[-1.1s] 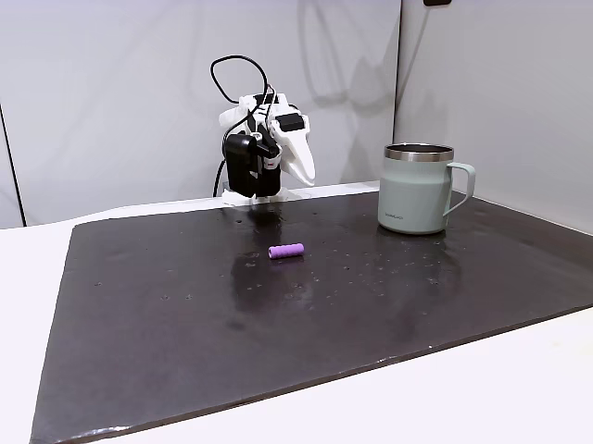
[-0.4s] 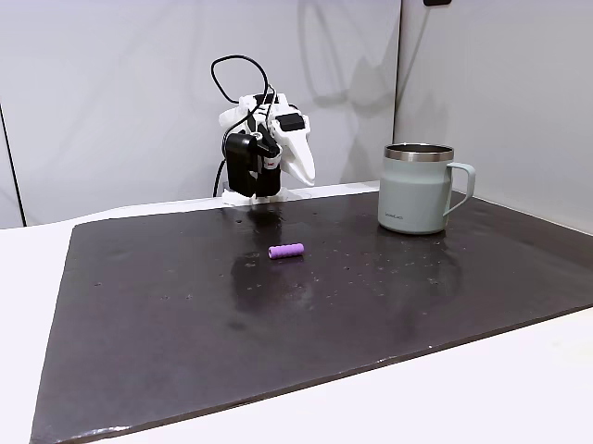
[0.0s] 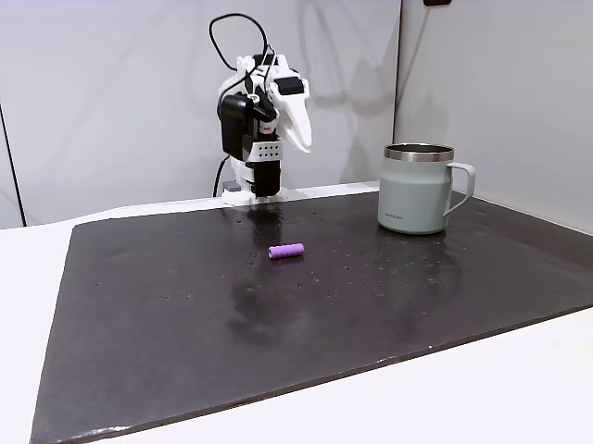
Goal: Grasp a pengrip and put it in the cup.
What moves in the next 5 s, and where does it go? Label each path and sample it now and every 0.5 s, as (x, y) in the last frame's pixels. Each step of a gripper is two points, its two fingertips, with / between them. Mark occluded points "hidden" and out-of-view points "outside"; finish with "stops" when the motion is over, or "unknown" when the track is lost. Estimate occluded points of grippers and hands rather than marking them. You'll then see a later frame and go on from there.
purple pen grip: (286, 251) (286, 251) (286, 251) (286, 251) (286, 251) (286, 251) (285, 235) (288, 160) (309, 88) (374, 92) (404, 112)
white robot gripper: (309, 146)/(308, 153) (289, 117)/(284, 133) (285, 171)/(276, 175) (287, 227)/(274, 217) (286, 254)/(271, 241) (286, 267)/(273, 253) (278, 241)/(275, 238) (281, 163)/(278, 162) (303, 87)/(299, 89) (373, 91)/(367, 94) (415, 111)/(401, 118)

